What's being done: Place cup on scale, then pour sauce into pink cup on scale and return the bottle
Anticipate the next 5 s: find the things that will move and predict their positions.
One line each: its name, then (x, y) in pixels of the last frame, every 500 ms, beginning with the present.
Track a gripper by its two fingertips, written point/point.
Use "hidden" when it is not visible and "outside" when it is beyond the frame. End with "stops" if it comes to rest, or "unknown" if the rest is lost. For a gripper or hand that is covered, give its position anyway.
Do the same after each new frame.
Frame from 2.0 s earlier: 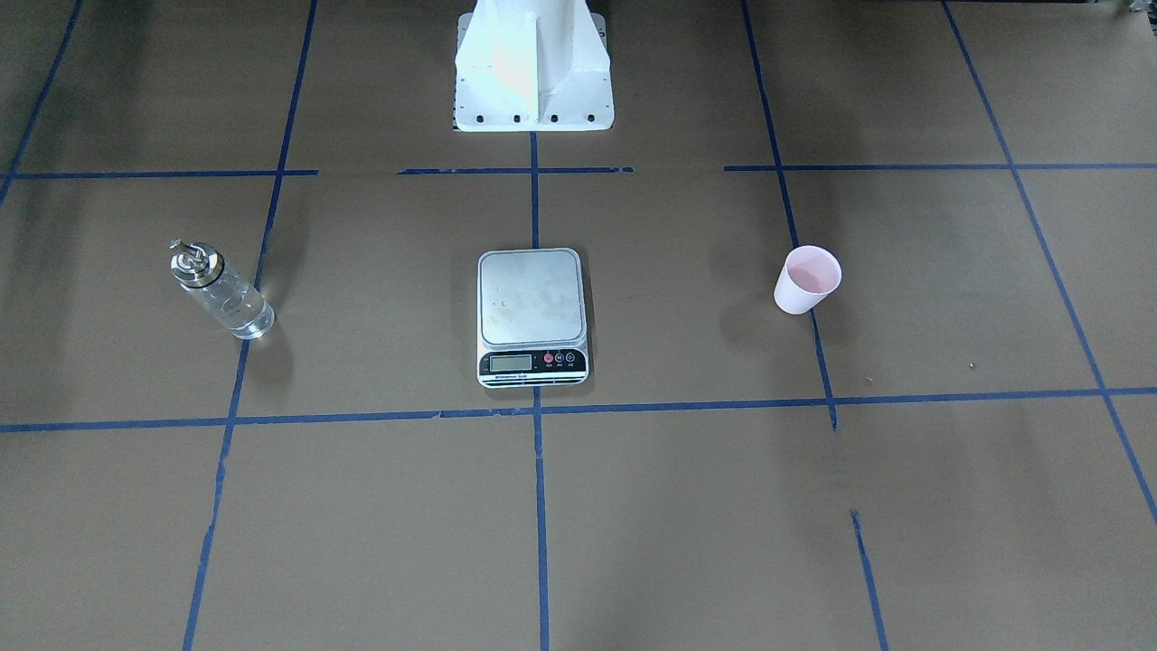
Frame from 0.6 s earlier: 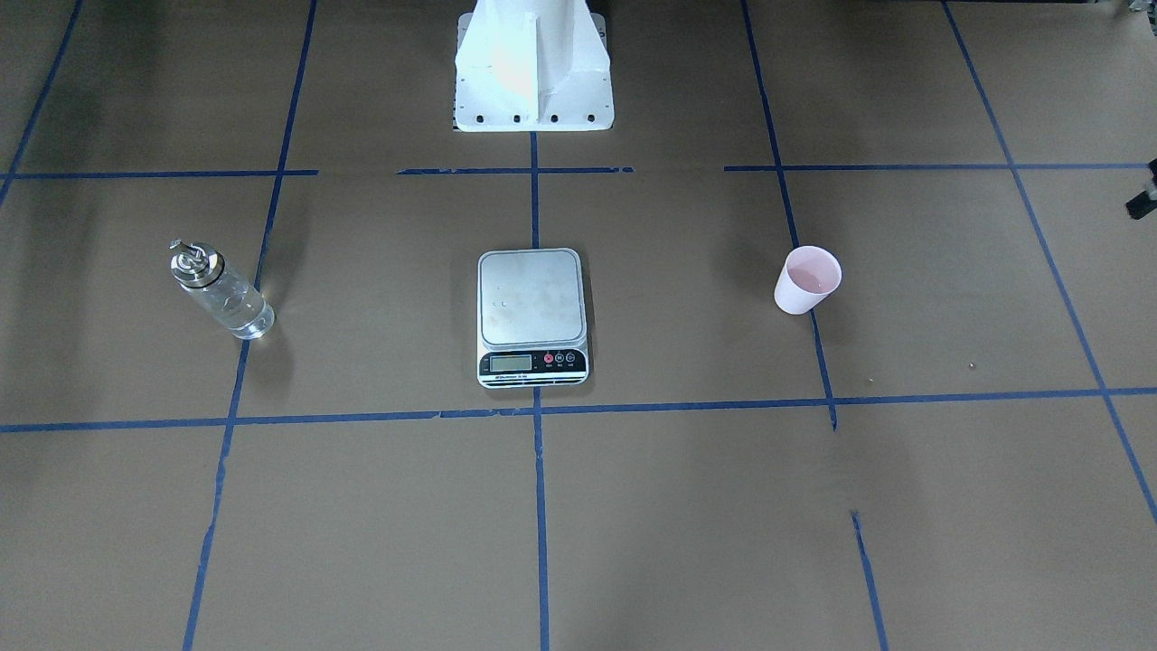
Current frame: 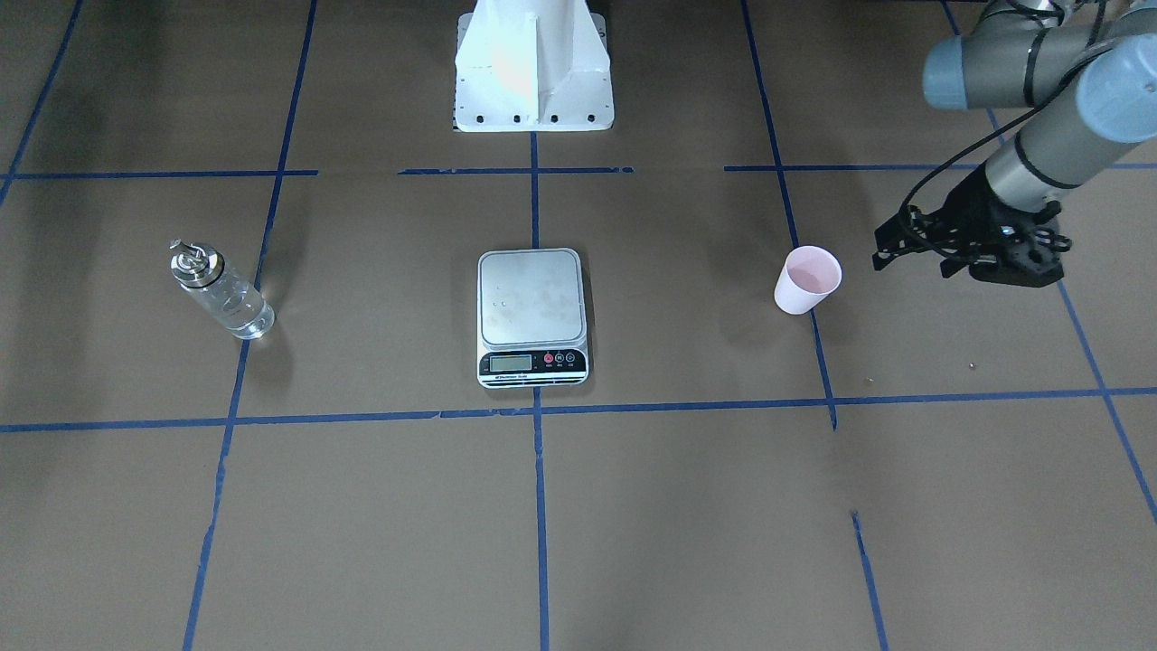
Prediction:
pink cup: (806, 280) (806, 280) (806, 280) (804, 281) (800, 282) (726, 275) (618, 265) (543, 258) (532, 262) (530, 271) (528, 279)
robot's left gripper: (926, 278)/(864, 269) (875, 279)/(817, 269) (864, 285)/(811, 277) (847, 286)/(810, 280) (827, 285)/(825, 285) (755, 280)/(753, 280) (609, 250)/(607, 250) (568, 252)/(566, 252) (557, 258)/(556, 258) (551, 268)/(549, 268) (553, 271)/(550, 271)

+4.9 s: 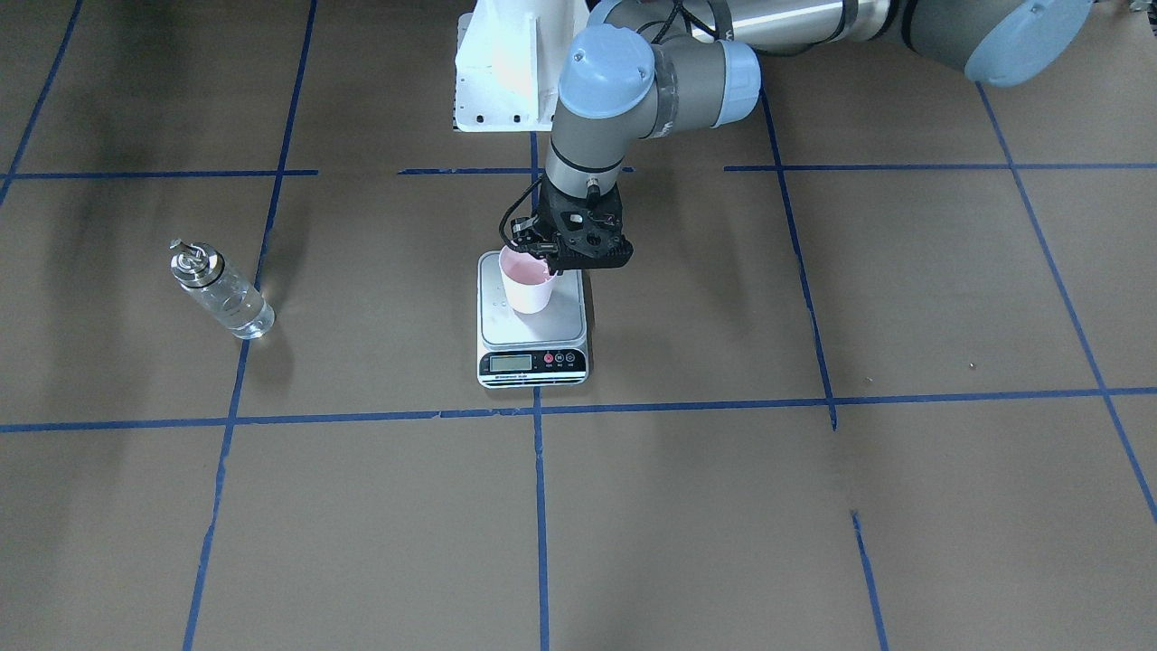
robot's left gripper: (552, 271)/(550, 271) (560, 265)/(538, 266) (573, 266)/(549, 266) (584, 271)/(557, 271) (595, 269)/(566, 268) (606, 275)/(577, 275) (631, 279)/(602, 279) (639, 282)/(610, 282) stops
robot's right gripper: outside (4, 274)/outside (75, 249)/(12, 273) (174, 214)/(117, 232) (253, 221)/(188, 237) (272, 232)/(207, 240) (263, 242)/(200, 245) (247, 254)/(182, 255) (263, 262)/(195, 263) (265, 266)/(197, 266) (260, 271)/(191, 271)

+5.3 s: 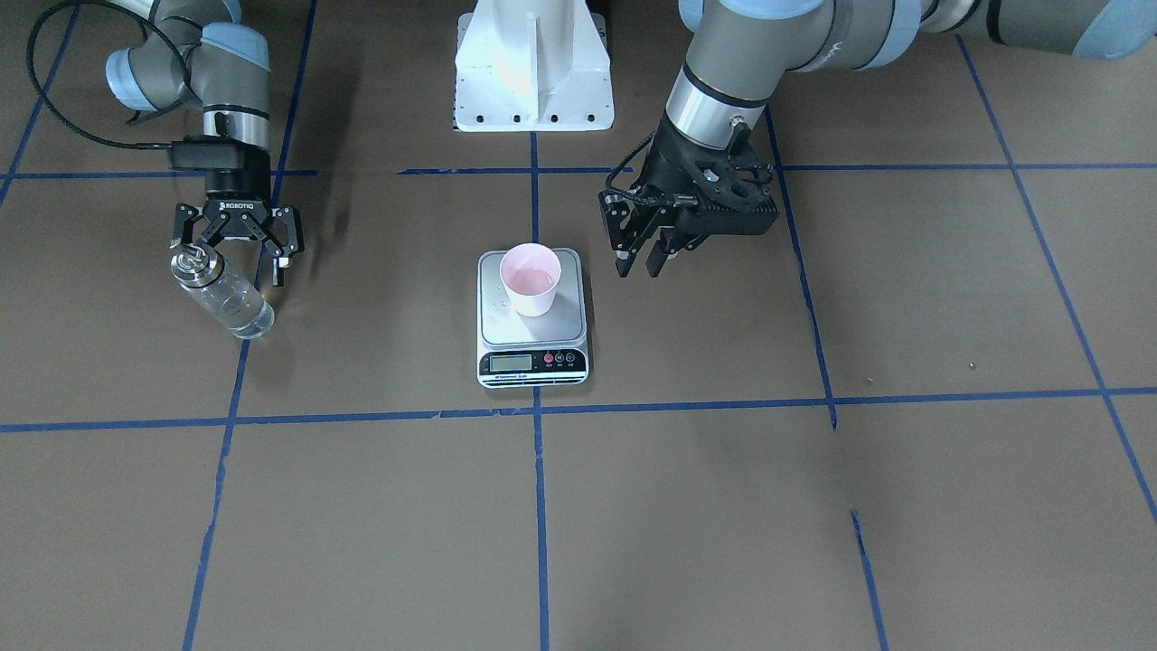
clear glass bottle with metal spout: (224, 293) (224, 293) (224, 293) (224, 293) (225, 291) (230, 283) (235, 275) (283, 265) (333, 255) (381, 247) (393, 266)
robot's left gripper: (646, 277)/(617, 277) (646, 276)/(618, 276) (647, 276)/(618, 276) (649, 277)/(621, 277) (652, 277)/(624, 277) (652, 273)/(623, 273) (659, 268)/(631, 267) (719, 261)/(691, 260) (782, 258)/(753, 255) (834, 258)/(804, 254) (843, 257)/(813, 253)
robot's right gripper: (276, 286)/(207, 285) (273, 295)/(204, 294) (260, 304)/(190, 301) (261, 307)/(193, 304) (257, 311)/(195, 308) (255, 313)/(204, 311) (270, 295)/(214, 296) (324, 287)/(266, 285) (384, 276)/(330, 274) (397, 275)/(352, 270) (398, 286)/(370, 280)

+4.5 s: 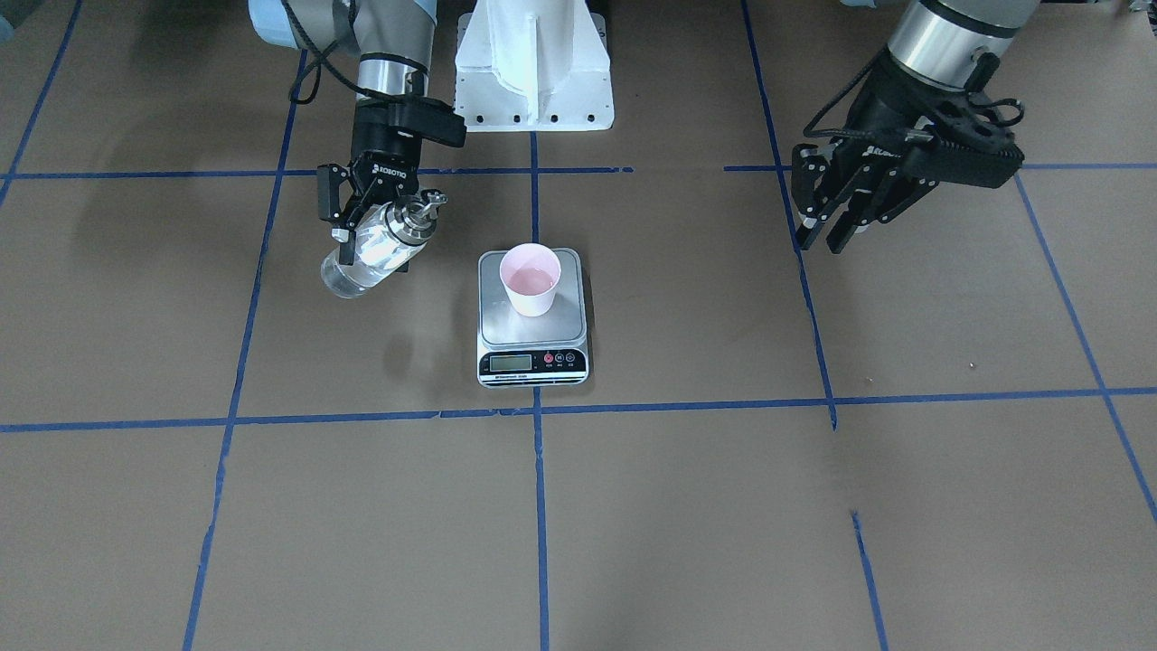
clear glass bottle with metal spout: (380, 246) (392, 265) (402, 279) (403, 282) (404, 282) (407, 277) (410, 273) (408, 266) (397, 265) (385, 267) (372, 268)
robot's right gripper: (397, 275)/(351, 270) (396, 285)/(367, 279) (405, 302)/(383, 296) (400, 308)/(388, 300) (402, 306)/(400, 298) (401, 304)/(406, 296) (398, 298)/(408, 289) (395, 291)/(404, 280) (384, 288)/(389, 276) (379, 295)/(366, 283) (383, 296)/(351, 285)

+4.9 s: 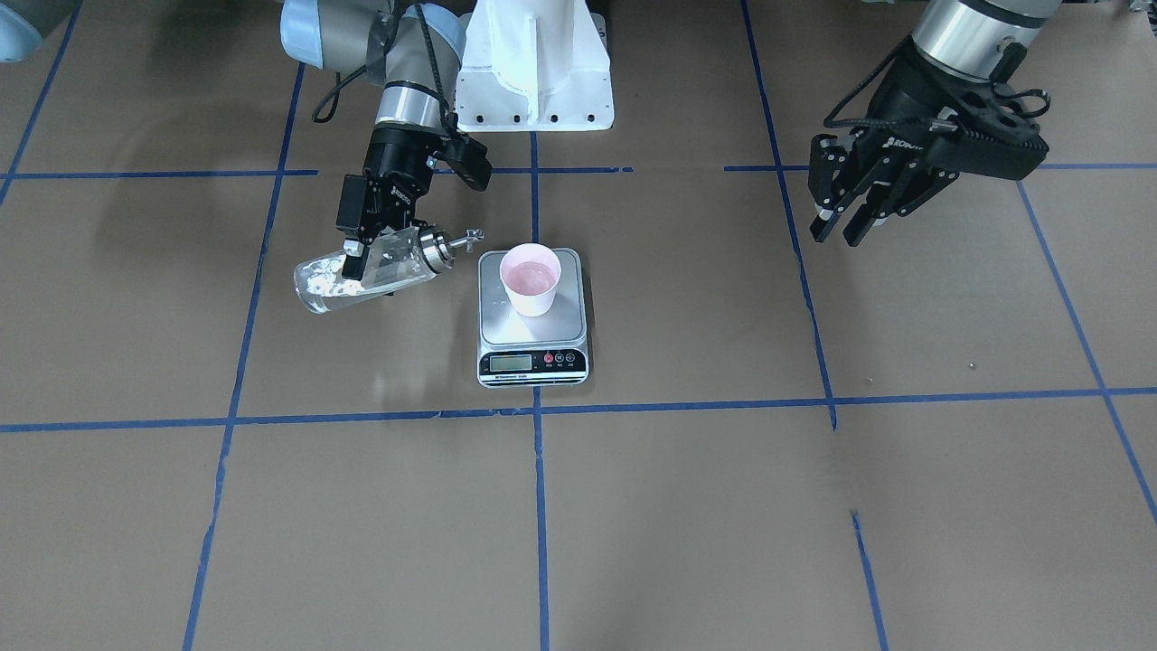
clear glass bottle with metal spout: (376, 268) (356, 268) (337, 269) (310, 272) (274, 280) (257, 286) (250, 291) stops
robot's right gripper: (382, 297)/(353, 285) (372, 296)/(331, 285) (350, 299)/(304, 287) (337, 302)/(284, 291) (296, 307)/(242, 302) (279, 311)/(229, 305) (274, 316)/(225, 309) (269, 320)/(221, 313) (275, 318)/(216, 309) (276, 313)/(210, 303) (282, 288)/(216, 280)

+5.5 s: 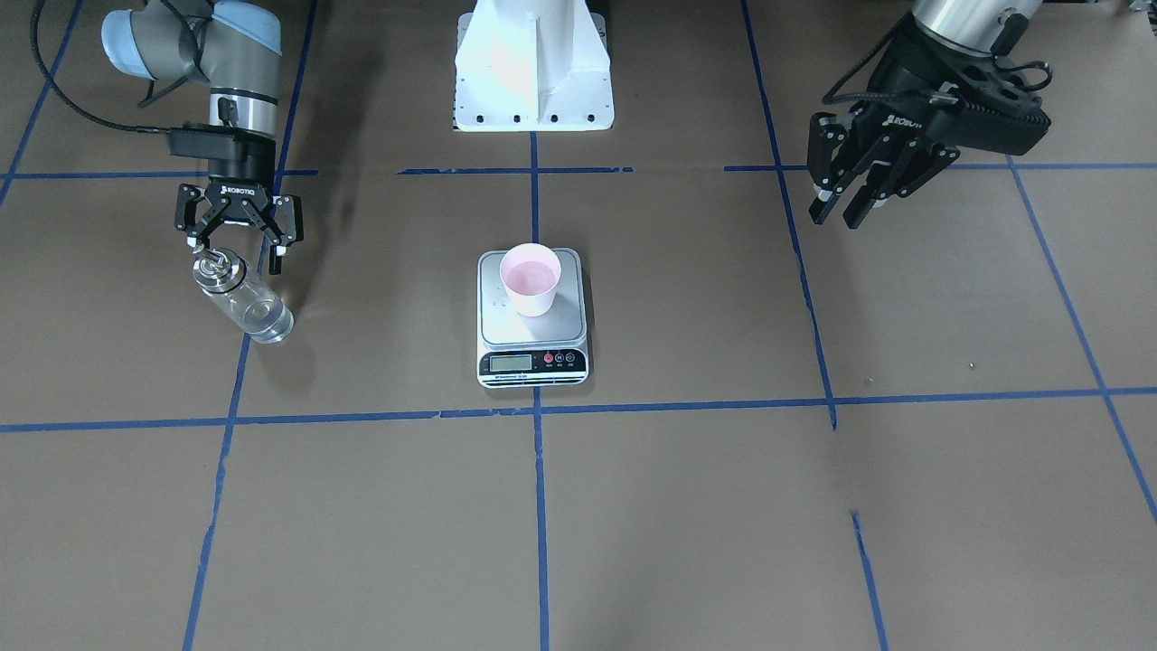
robot's left gripper: (845, 234)/(813, 230) (846, 235)/(814, 231) (851, 237)/(819, 232) (904, 263)/(870, 257) (1045, 314)/(1009, 304) outside outside outside outside outside outside
robot's right gripper: (265, 265)/(199, 259) (224, 248)/(159, 244) (183, 257)/(112, 256) (105, 290)/(24, 292) outside outside outside outside outside outside outside

